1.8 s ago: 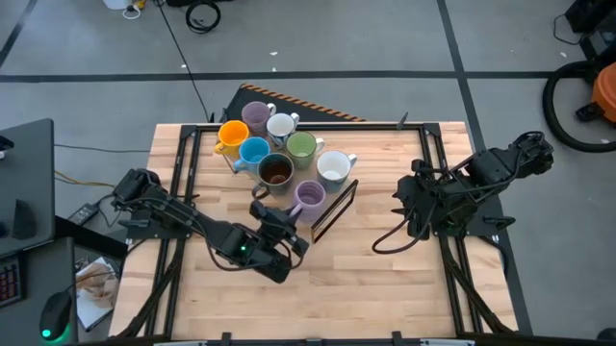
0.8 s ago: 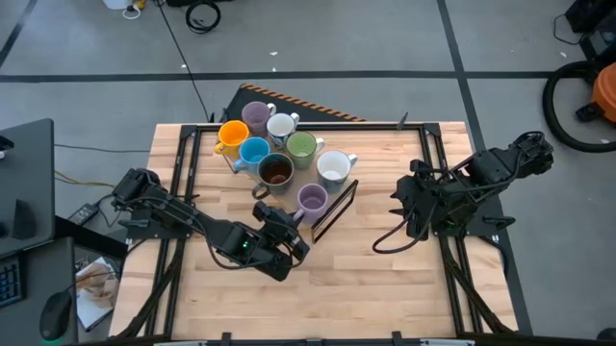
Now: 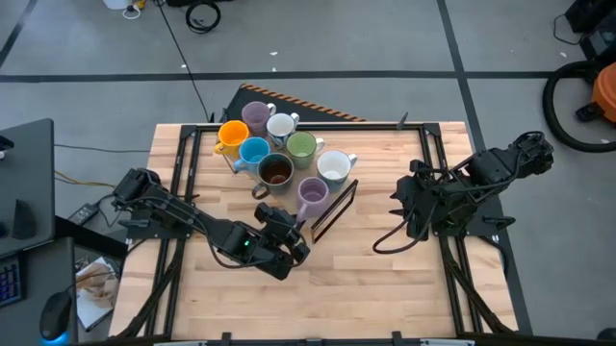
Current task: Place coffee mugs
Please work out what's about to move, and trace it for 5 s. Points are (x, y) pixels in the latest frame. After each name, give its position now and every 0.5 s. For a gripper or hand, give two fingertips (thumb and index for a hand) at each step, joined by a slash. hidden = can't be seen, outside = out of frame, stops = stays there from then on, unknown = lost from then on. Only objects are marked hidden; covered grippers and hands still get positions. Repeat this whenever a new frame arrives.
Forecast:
robot's left gripper: (301, 215)/(306, 220) (301, 217)/(306, 222) (300, 217)/(303, 221) (299, 219)/(302, 223) (292, 217)/(296, 222) (293, 217)/(296, 222) (290, 212)/(297, 221) (280, 211)/(287, 220) (271, 226)/(274, 232) (271, 230)/(272, 232) (267, 220)/(267, 220)

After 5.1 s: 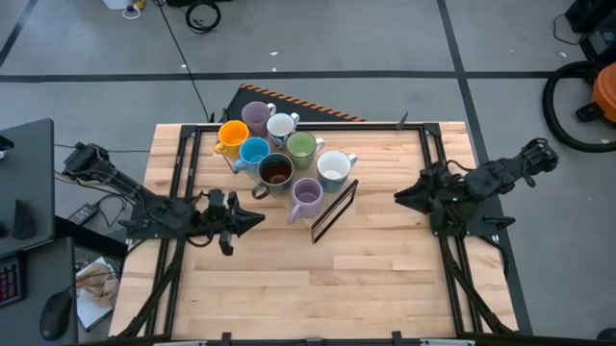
robot's left gripper: (266, 218)/(266, 218) (257, 204)/(257, 204) (248, 193)/(248, 193) (243, 188)/(243, 188) (239, 188)/(239, 188) (236, 187)/(236, 188) stops
robot's right gripper: (394, 201)/(393, 196) (408, 181)/(408, 178) (426, 162)/(425, 161) (433, 154)/(432, 153) (433, 154)/(432, 152) (438, 149)/(437, 148) (435, 150)/(435, 149) (407, 175)/(407, 175) stops

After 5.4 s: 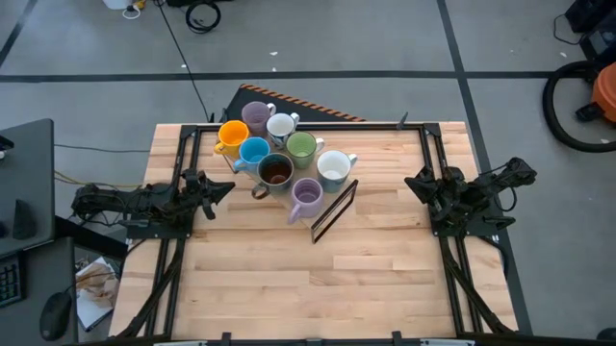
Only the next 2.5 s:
human hand: outside outside outside (10, 320)/(31, 302) (27, 324)/(47, 298) (31, 326)/(52, 299)

